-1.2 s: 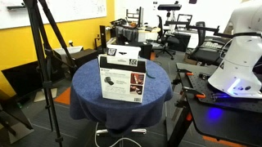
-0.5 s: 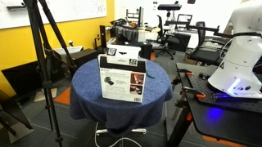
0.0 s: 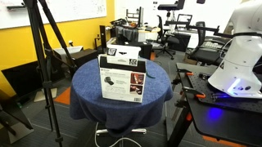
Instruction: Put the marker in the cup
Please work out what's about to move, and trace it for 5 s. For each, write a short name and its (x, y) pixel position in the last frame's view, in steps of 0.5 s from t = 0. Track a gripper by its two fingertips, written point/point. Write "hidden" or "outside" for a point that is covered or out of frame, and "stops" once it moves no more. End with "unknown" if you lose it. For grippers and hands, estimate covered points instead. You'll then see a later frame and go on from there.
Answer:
gripper: (179, 8)/(199, 3) (171, 16)/(186, 14) (160, 28)/(169, 29) (153, 38)/(159, 40) (148, 47)/(153, 50) (143, 52)/(148, 55) (138, 57)/(144, 61) (135, 62)/(140, 66) (132, 65)/(137, 69) (130, 70)/(133, 73) (130, 71)/(131, 72)

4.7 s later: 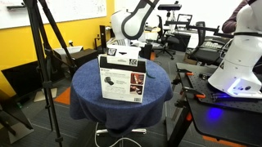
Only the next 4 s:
gripper: (130, 71)/(132, 73) (129, 71)/(130, 72) (124, 66)/(125, 67) (118, 60)/(118, 61) (110, 53)/(110, 54) (111, 52)/(111, 53) (116, 54)/(116, 55) (122, 54)/(122, 56) (126, 52)/(126, 57)

